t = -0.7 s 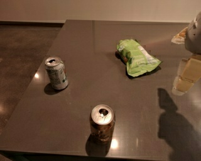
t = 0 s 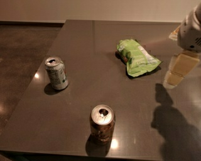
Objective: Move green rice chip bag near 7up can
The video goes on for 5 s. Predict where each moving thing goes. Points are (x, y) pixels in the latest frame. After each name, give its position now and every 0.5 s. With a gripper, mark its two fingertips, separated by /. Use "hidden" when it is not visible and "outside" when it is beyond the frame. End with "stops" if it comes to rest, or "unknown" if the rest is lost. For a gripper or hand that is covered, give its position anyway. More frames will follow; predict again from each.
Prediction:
green rice chip bag: (137, 58) (137, 58) (137, 58) (137, 58) (137, 58) (137, 58) (135, 57) (129, 57) (116, 61) (106, 64) (99, 67)
robot gripper: (168, 86)/(170, 37) (157, 77)/(164, 39) (146, 69)/(158, 40) (136, 63)/(150, 44) (130, 64)/(144, 48) (127, 65)/(139, 51) (127, 62)/(133, 54) (123, 61)/(126, 57) (114, 64)/(117, 60) (106, 67)/(108, 62) (102, 70)/(103, 64)

